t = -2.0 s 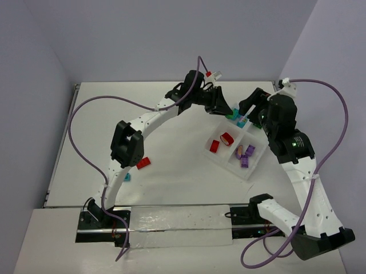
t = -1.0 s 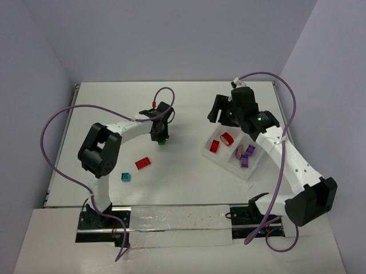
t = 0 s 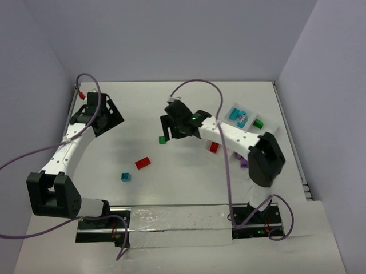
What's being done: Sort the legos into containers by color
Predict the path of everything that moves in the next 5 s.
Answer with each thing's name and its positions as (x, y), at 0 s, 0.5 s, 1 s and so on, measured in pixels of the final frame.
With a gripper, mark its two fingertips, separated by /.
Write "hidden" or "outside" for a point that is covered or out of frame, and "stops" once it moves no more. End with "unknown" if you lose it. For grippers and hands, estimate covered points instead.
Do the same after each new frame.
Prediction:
small green lego brick: (162, 140) (162, 140) (162, 141) hidden hidden (257, 126) stops
robot's left gripper: (105, 130)/(121, 121) (104, 137)/(119, 128) (104, 137)/(119, 128) (104, 136)/(119, 127) (105, 135)/(120, 126) (105, 134)/(120, 126) (104, 133)/(120, 125) (100, 135)/(116, 126) (97, 135)/(113, 125) stops
robot's right gripper: (167, 137)/(183, 133) (157, 143)/(172, 139) (158, 140)/(164, 139) (195, 107)/(202, 108) (250, 119)/(256, 123) (257, 121)/(266, 129) (245, 115)/(257, 122) (152, 148)/(164, 140) (142, 169)/(151, 155) (144, 171)/(151, 155) (136, 169)/(143, 154)

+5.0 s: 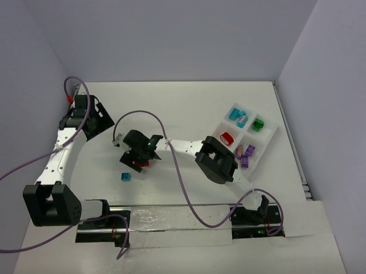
red rectangular lego brick: (142, 163) (150, 164) (178, 140) (180, 143) (181, 144) (182, 144) (182, 145) hidden (226, 142) stops
robot's left gripper: (94, 135)/(110, 125) (94, 135)/(110, 125) (95, 135)/(111, 125) (95, 135)/(111, 125) (95, 135)/(111, 125) (95, 135)/(111, 125) (95, 135)/(111, 125) (96, 134)/(112, 124) (97, 139)/(113, 129) (101, 153)/(116, 142) (117, 167)/(132, 156)
robot's right gripper: (135, 169)/(143, 155) (142, 164)/(146, 158) (172, 136)/(178, 135) (176, 138)/(183, 138) (175, 138)/(187, 138) (176, 144)/(187, 142) (179, 139)/(186, 138) (224, 127)/(231, 128) (222, 137)/(229, 139) (219, 136)/(231, 139) (218, 130)/(231, 133)

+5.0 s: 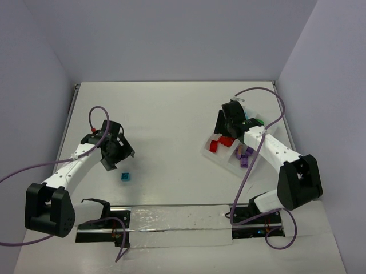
small teal lego brick: (126, 177) (126, 177) (126, 177) (131, 171) (151, 147) (178, 119) (182, 124) (182, 125) (182, 126) (182, 126) (185, 124)
robot's left gripper: (117, 167)/(132, 156) (117, 172)/(132, 161) (120, 178)/(134, 168) (129, 176)/(133, 173) (148, 140)/(153, 137) (180, 118)/(183, 116) (182, 125)/(184, 123) stops
robot's right gripper: (218, 130)/(231, 133) (218, 130)/(231, 133) (218, 130)/(231, 133) (218, 130)/(231, 133) (215, 125)/(228, 127) (195, 127)/(205, 121) (189, 139)/(196, 124) (181, 138)/(187, 122) (179, 133)/(183, 122) (179, 130)/(183, 121) (179, 130)/(182, 122)

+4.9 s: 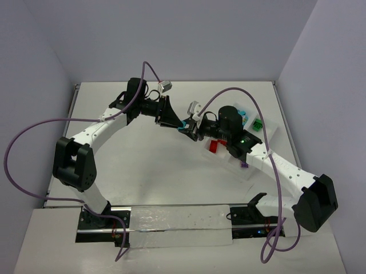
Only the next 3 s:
small teal lego brick: (182, 126) (195, 118) hidden hidden (238, 115) stops
robot's left gripper: (182, 126)/(183, 125) (174, 124)/(178, 119) (137, 108)/(147, 100) (134, 115)/(145, 107) (133, 117)/(144, 108) (128, 115)/(141, 107) (121, 106)/(135, 99)
robot's right gripper: (179, 130)/(182, 122) (182, 127)/(185, 120) (231, 100)/(238, 103) (240, 110)/(246, 114) (237, 107)/(247, 112) (239, 98)/(254, 105) (250, 102)/(268, 112)

